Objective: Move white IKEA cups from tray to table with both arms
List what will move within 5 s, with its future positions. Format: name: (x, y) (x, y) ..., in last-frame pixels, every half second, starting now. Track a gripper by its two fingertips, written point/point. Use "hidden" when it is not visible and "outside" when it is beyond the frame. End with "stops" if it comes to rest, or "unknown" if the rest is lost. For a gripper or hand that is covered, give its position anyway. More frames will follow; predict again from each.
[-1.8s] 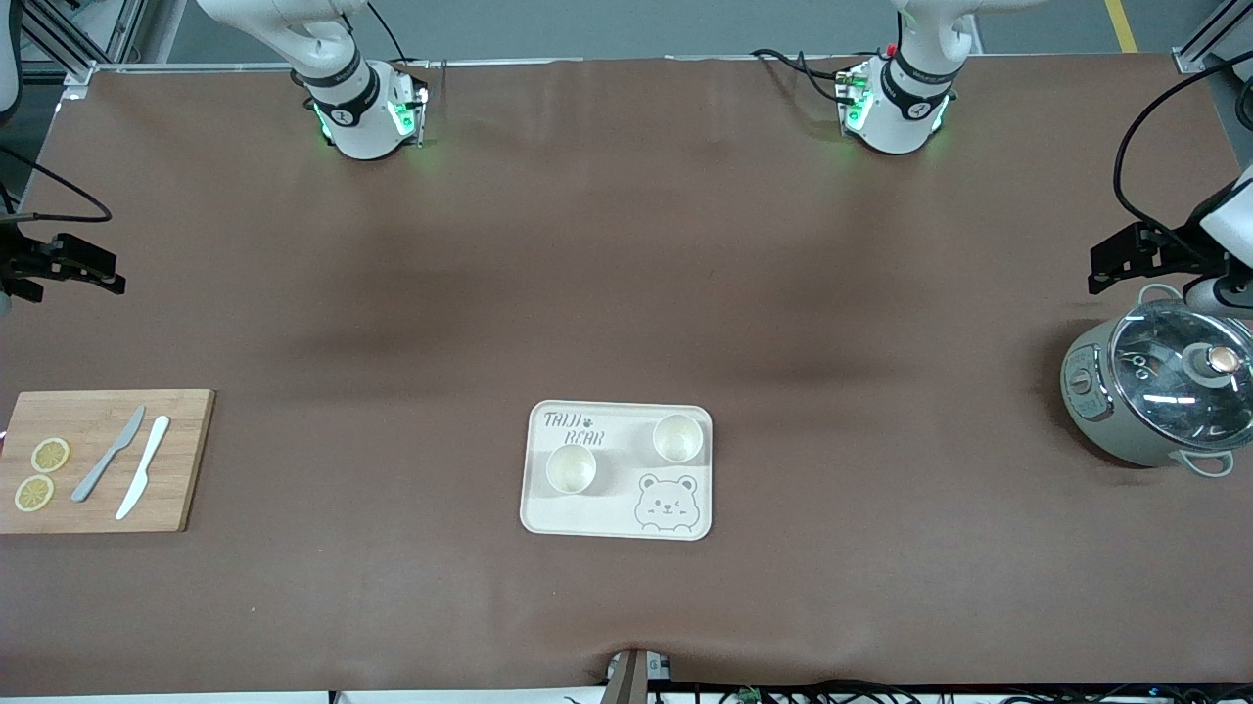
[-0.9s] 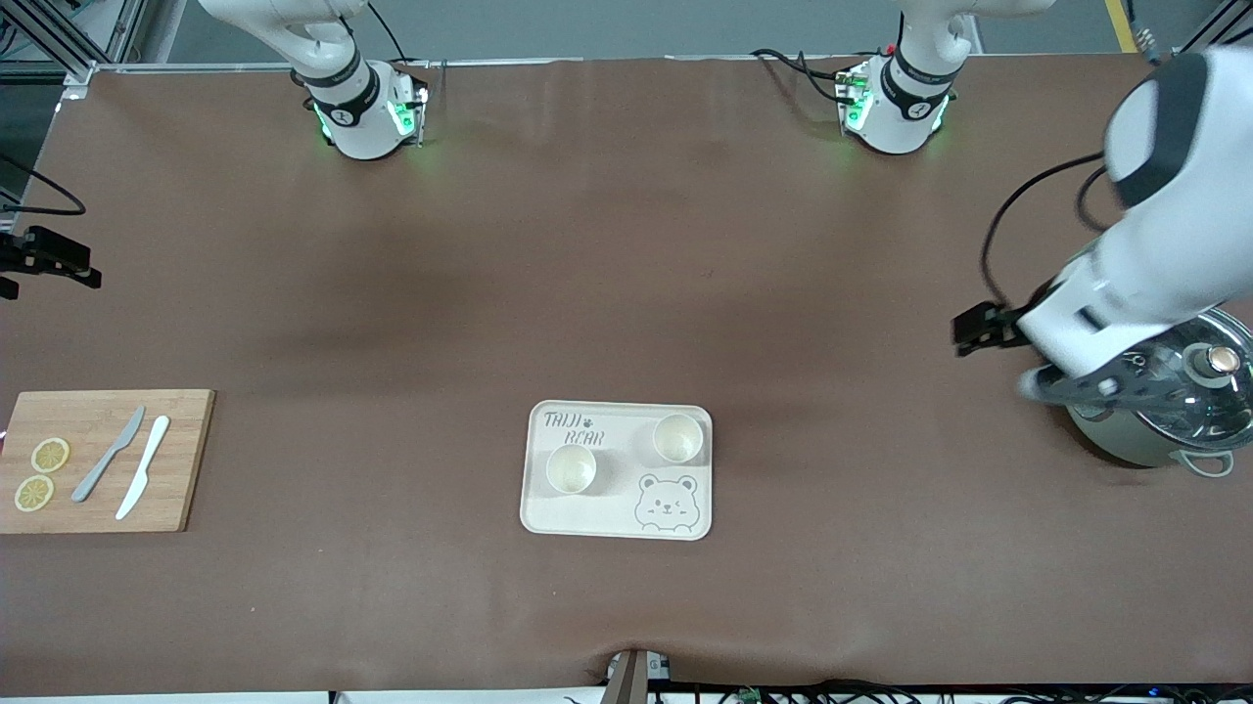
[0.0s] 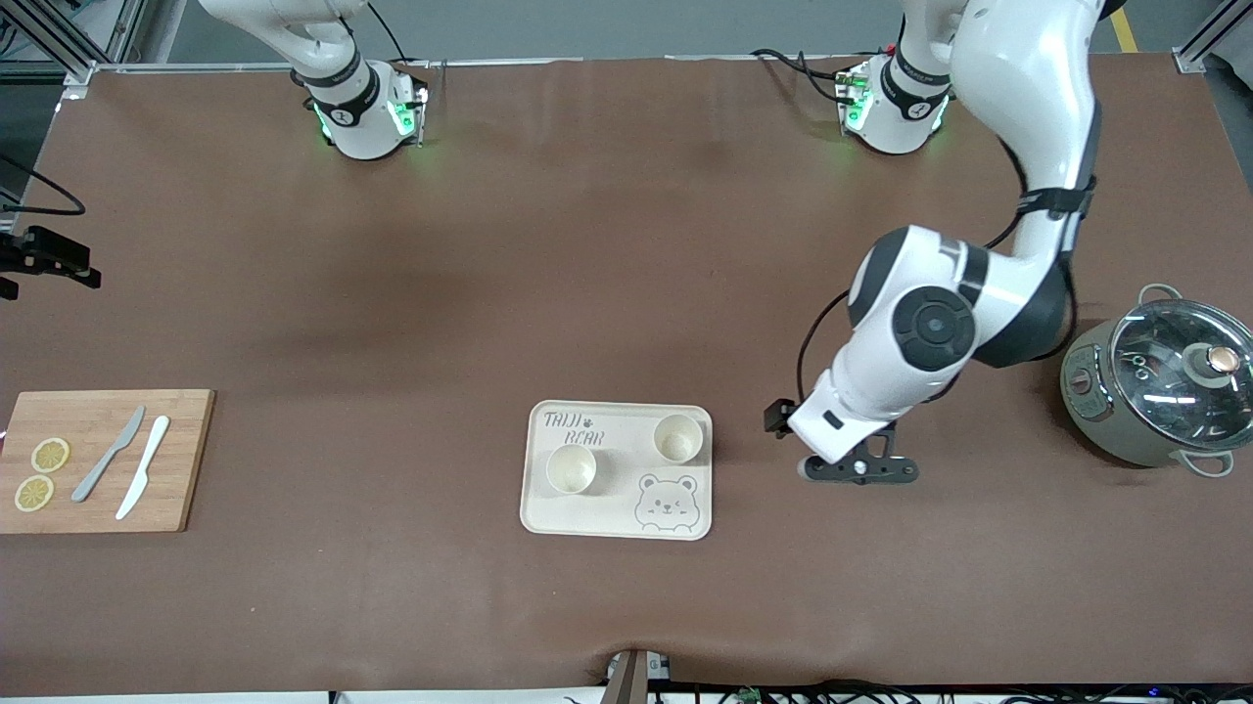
white cup: (677, 436) (677, 436) (677, 436) (677, 436) (677, 436) (677, 436) (674, 432) (685, 418) (721, 397) (805, 363) (862, 332)
robot's left gripper: (779, 433)/(842, 435) (713, 425)/(771, 424) (686, 429)/(742, 425) (681, 430)/(736, 426) (682, 439)/(736, 434) (683, 438)/(722, 430) (688, 428)/(690, 428) (697, 429)/(699, 428) (736, 394)/(738, 393) (834, 368)/(836, 368) (922, 340)/(925, 340)
robot's right gripper: (21, 293)/(97, 282) (21, 296)/(98, 285) (20, 303)/(98, 293) (5, 279)/(76, 283) (54, 298)/(126, 300) (191, 320)/(259, 330) (362, 390)/(425, 404) (435, 439)/(494, 450) (469, 456)/(526, 466) (488, 460)/(543, 469) (502, 463)/(556, 470)

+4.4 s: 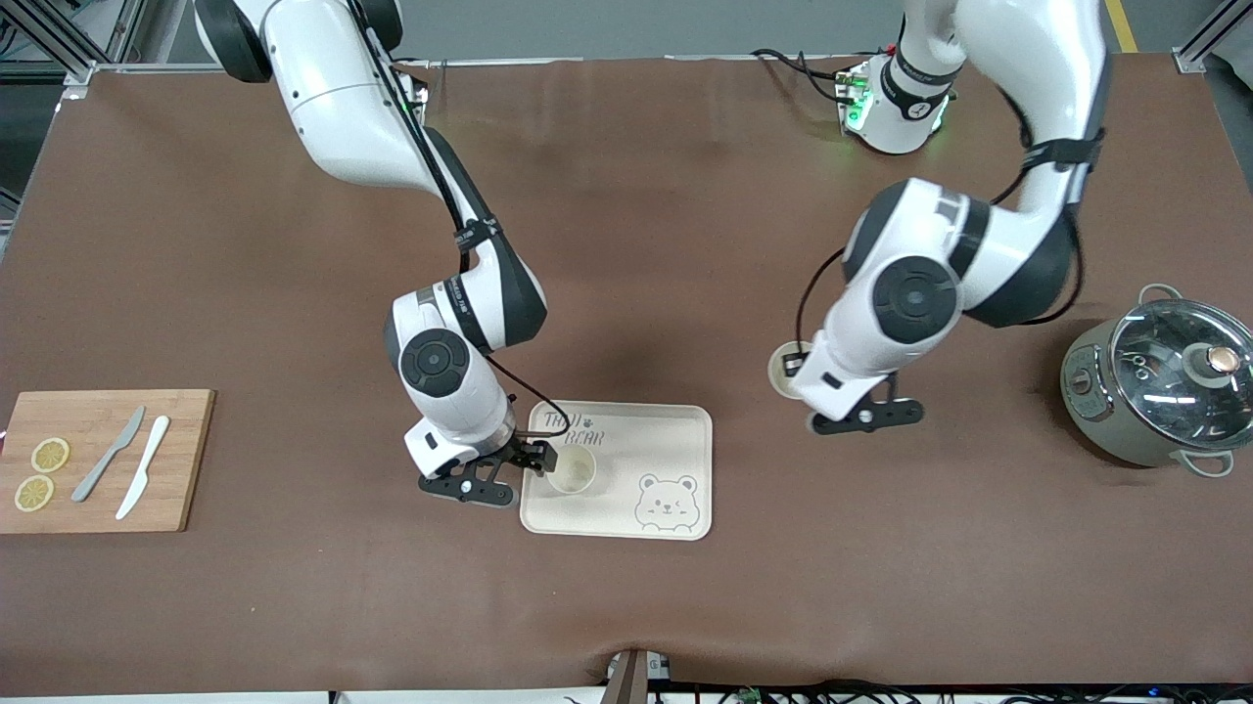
white cup: (793, 370) (850, 339) (892, 314) (886, 320) stops
white cup: (570, 467) (570, 467) (570, 467) (570, 467) (569, 466) (564, 463) (530, 449) (440, 421) (345, 411) (320, 422) (332, 437)
robot's left gripper: (813, 372)/(816, 372) (914, 347)/(916, 347) (913, 314)/(916, 314) (899, 324)/(901, 324) (915, 335)/(917, 335) (905, 334)/(907, 334) (902, 335)/(904, 335) (892, 335)/(911, 339) (886, 316)/(936, 324) (907, 306)/(962, 311) (980, 316)/(1044, 311)
robot's right gripper: (484, 460)/(539, 469) (500, 462)/(555, 470) (516, 464)/(569, 470) (524, 463)/(575, 469) (543, 469)/(558, 470) (551, 470)/(554, 470) (522, 448)/(524, 448) (420, 423)/(423, 423) (317, 413)/(319, 413) (288, 432)/(290, 432) (314, 447)/(316, 447)

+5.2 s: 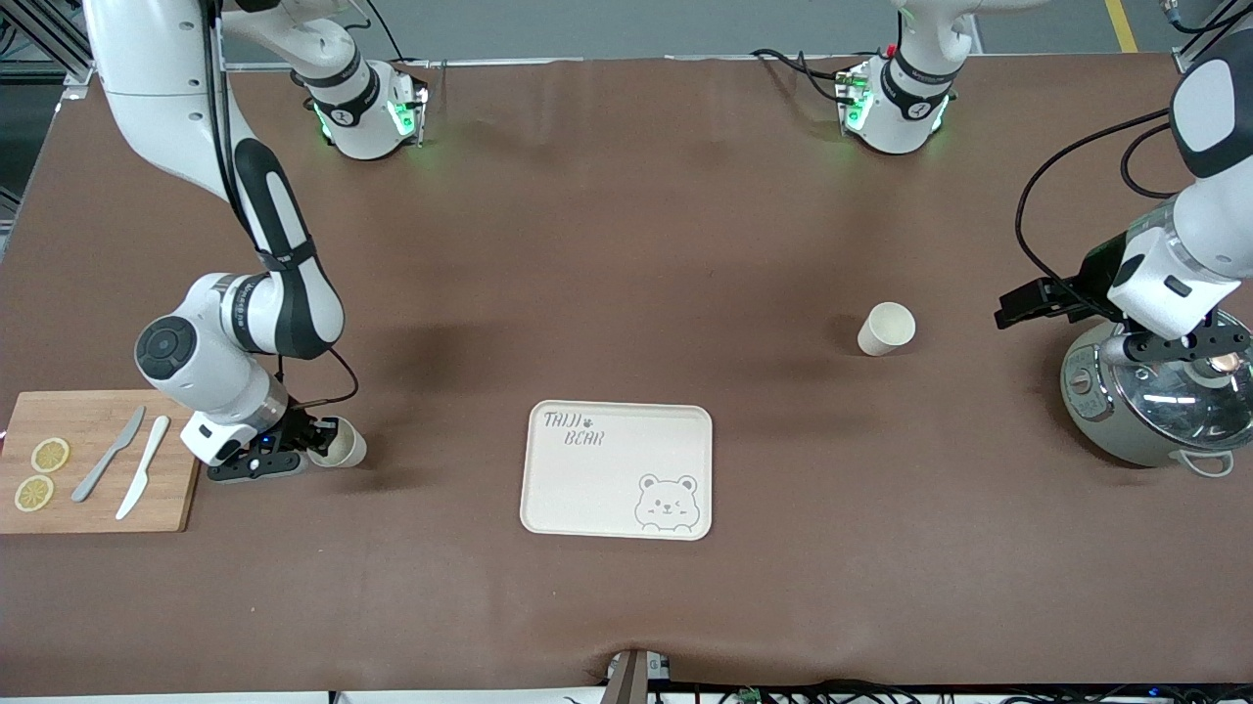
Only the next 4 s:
robot's left gripper: (1001, 322)/(1066, 316) (1025, 315)/(1097, 310) (1035, 285)/(1115, 282) (1030, 276)/(1114, 280) (1037, 256)/(1123, 264) (1032, 255)/(1118, 264) (1034, 256)/(1119, 263) (1043, 257)/(1129, 263) (1045, 256)/(1131, 264)
robot's right gripper: (320, 451)/(322, 450) (324, 454)/(326, 453) (320, 455)/(331, 453) (297, 455)/(347, 448) (284, 453)/(337, 444) (236, 436)/(292, 424) (202, 383)/(267, 382) (154, 341)/(225, 343) (119, 342)/(191, 346)

